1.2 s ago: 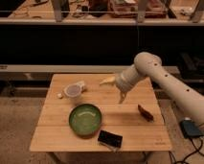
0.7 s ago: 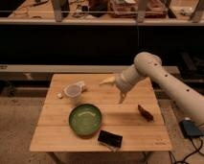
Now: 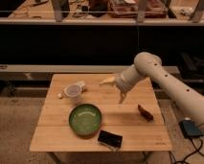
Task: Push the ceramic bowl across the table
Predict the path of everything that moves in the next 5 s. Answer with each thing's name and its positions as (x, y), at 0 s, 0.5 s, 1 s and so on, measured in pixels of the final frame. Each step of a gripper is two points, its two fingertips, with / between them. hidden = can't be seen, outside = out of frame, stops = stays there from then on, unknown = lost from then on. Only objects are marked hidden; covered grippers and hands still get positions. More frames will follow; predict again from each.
green ceramic bowl: (85, 120) (85, 120) (85, 120) (85, 120) (85, 120) (85, 120) (85, 120) (85, 120) (86, 120) (88, 118) (95, 112)
robot's right gripper: (117, 101)/(100, 86) (117, 101)/(100, 86) (117, 99)/(101, 87) (106, 92)/(101, 89) (95, 103)/(93, 102) (90, 112)/(89, 112) (92, 111)/(90, 111) (92, 115)/(90, 115) (91, 114)/(90, 113) (94, 109)/(92, 108) (100, 103)/(99, 103)

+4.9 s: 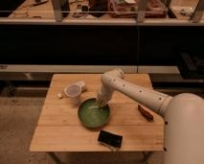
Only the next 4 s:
green ceramic bowl: (94, 114) (101, 107) (108, 101) (115, 95) (121, 92) (127, 91) (132, 91) (133, 91) (134, 91)
robot's right gripper: (99, 104)/(98, 104) (106, 97)/(105, 96) (113, 92)/(112, 92) (118, 88)/(117, 88) (127, 88)/(126, 88) (135, 90)/(134, 89) (142, 93)/(140, 91) (146, 95)/(136, 89) (149, 96)/(133, 87)

